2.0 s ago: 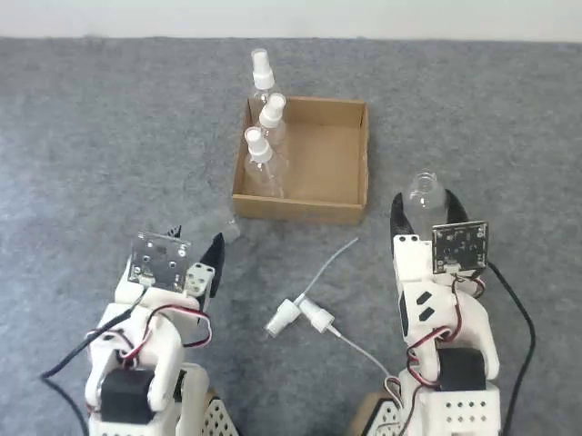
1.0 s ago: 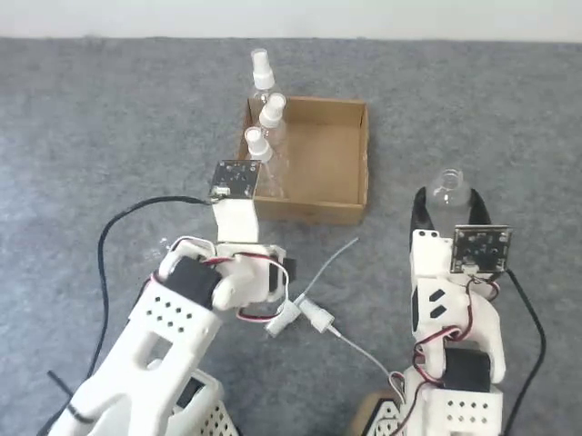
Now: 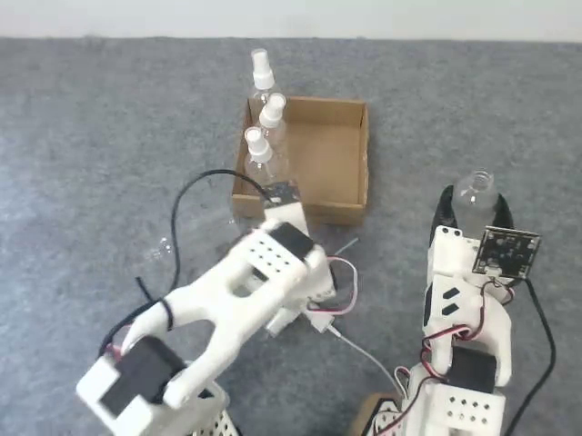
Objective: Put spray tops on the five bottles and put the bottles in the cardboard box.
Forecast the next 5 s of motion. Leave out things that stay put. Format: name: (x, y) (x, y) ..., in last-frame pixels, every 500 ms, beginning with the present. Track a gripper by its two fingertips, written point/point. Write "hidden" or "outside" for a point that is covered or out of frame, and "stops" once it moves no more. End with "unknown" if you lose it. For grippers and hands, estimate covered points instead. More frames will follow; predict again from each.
white spray top with tube: (333, 330) (330, 336) (330, 337) (328, 338) (330, 338) (333, 338) (332, 339) (331, 341) (334, 343) (334, 346) (324, 348)
white spray top with tube: (297, 302) hidden hidden hidden hidden hidden hidden hidden hidden (285, 294) (285, 294)
left gripper: (292, 297)/(324, 291) (297, 304)/(326, 294) (297, 304)/(326, 295) (298, 306)/(322, 298) (303, 306)/(323, 299) (311, 305)/(328, 300) (315, 306)/(332, 300) (316, 307)/(333, 303) (318, 310)/(335, 306) (318, 314)/(335, 310) (308, 315)/(325, 312)

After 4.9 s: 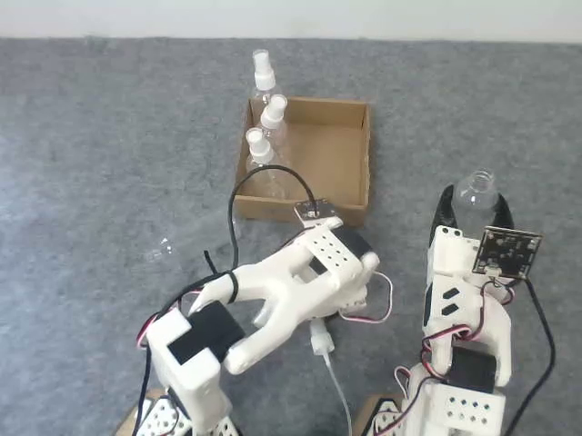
clear plastic bottle: (475, 208) (475, 208) (475, 208) (475, 208) (467, 207) (440, 205) (406, 214) (367, 229) (329, 244) (319, 246) (317, 244)
white spray top with tube: (325, 352) (323, 333) (324, 314) (314, 306) (295, 269) (263, 234) (237, 210) (216, 194) (195, 178) stops
left gripper: (309, 319)/(326, 315) (303, 301)/(320, 297) (305, 280)/(321, 276) (301, 268)/(319, 265) (281, 226)/(299, 219) (246, 190)/(267, 185) (208, 172)/(229, 166) (170, 165)/(188, 157) (131, 159)/(146, 149) (124, 160)/(139, 149) (125, 163)/(139, 152)
right gripper: (451, 185)/(500, 193) (451, 185)/(500, 193) (451, 185)/(500, 193) (451, 185)/(500, 193) (443, 184)/(492, 191) (414, 185)/(463, 187) (380, 198)/(426, 192) (341, 220)/(382, 204) (302, 241)/(339, 216) (292, 243)/(327, 216) (289, 241)/(324, 213)

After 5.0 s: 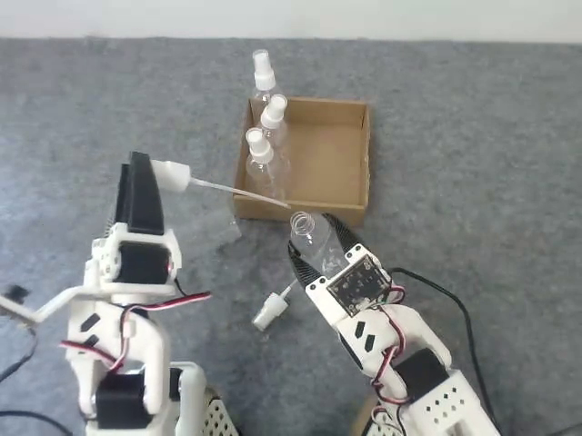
white spray top with tube: (193, 181) (206, 189) (207, 193) (213, 198) (228, 203) (252, 213) (276, 222) (295, 230) stops
left gripper: (125, 163)/(139, 152) (142, 168)/(157, 157) (143, 172)/(157, 160) (152, 175)/(166, 164) (171, 178)/(185, 168) (201, 182)/(217, 175) (231, 186)/(248, 181) (257, 194)/(276, 193) (267, 197)/(288, 200) (271, 204)/(298, 208) (275, 224)/(324, 230)

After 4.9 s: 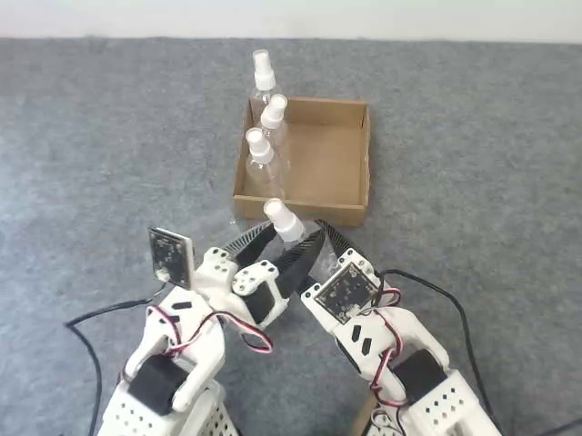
clear plastic bottle: (313, 251) (312, 251) (311, 251) (311, 251) (313, 253) (312, 251) (311, 251) (311, 251) (312, 248) (304, 254) (301, 256)
left gripper: (276, 223)/(325, 229) (272, 224)/(320, 234) (229, 205)/(278, 204) (207, 190)/(254, 183) (235, 195)/(283, 196) (236, 200)/(284, 200) (226, 199)/(273, 197) (208, 194)/(255, 188) (195, 192)/(242, 182) (215, 194)/(263, 189) (211, 193)/(259, 188)
right gripper: (283, 250)/(316, 220) (283, 250)/(316, 220) (283, 250)/(316, 220) (283, 250)/(316, 220) (285, 250)/(317, 221) (283, 250)/(316, 220) (283, 250)/(316, 220) (282, 250)/(316, 220) (283, 246)/(316, 217) (273, 253)/(307, 224) (270, 255)/(303, 226)

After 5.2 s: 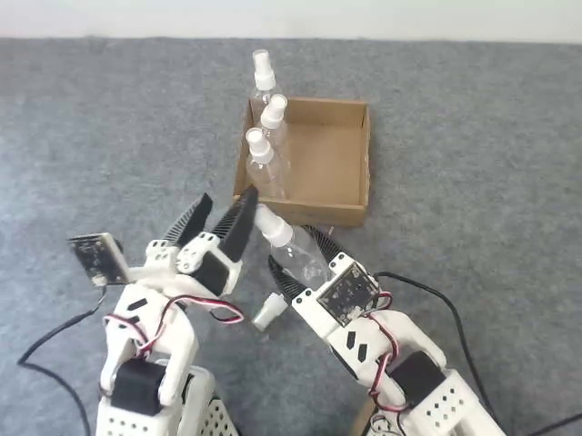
clear plastic bottle: (300, 255) (300, 255) (300, 255) (307, 250) (313, 245) (324, 241) (335, 237) (347, 233) (348, 192) (347, 141) (340, 120)
white spray top with tube: (284, 238) (283, 238) (283, 238) (298, 238) (313, 239) (325, 234) (337, 228) (349, 222) (351, 175) (350, 118) (343, 95)
left gripper: (206, 193)/(254, 186) (189, 190)/(235, 176) (200, 193)/(244, 182) (220, 199)/(265, 193) (240, 206)/(287, 205) (215, 210)/(251, 210) (179, 214)/(202, 213) (143, 217)/(152, 216) (135, 218)/(142, 216) stops
right gripper: (269, 255)/(303, 225) (269, 255)/(303, 225) (269, 255)/(303, 225) (277, 249)/(312, 221) (285, 244)/(321, 216) (296, 236)/(333, 211) (308, 229)/(347, 207) (320, 221)/(360, 202) (323, 180)/(363, 164) (323, 130)/(364, 118) (320, 112)/(359, 101)

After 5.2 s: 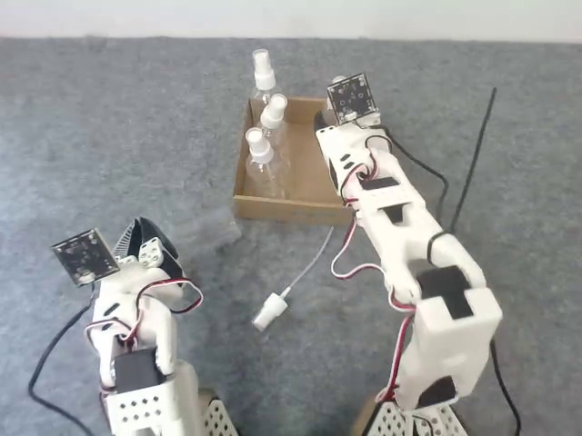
clear plastic bottle: (336, 120) (345, 117) stops
white spray top with tube: (338, 94) (347, 94) (353, 92) stops
left gripper: (135, 218)/(142, 216) (135, 218)/(142, 216) (135, 218)/(142, 216) (125, 222)/(131, 220) (85, 234)/(90, 230) (25, 256)/(30, 250) (10, 270)/(14, 264) (6, 280)/(9, 273) (2, 290)/(3, 282) (0, 296)/(0, 288) (0, 296)/(0, 288)
right gripper: (318, 113)/(356, 103) (324, 109)/(364, 101) (329, 117)/(369, 109) (334, 126)/(373, 119) (343, 144)/(382, 136) (336, 177)/(375, 162) (302, 206)/(336, 178) (275, 229)/(302, 193) (248, 252)/(268, 207) (216, 265)/(229, 214) (193, 263)/(201, 212)

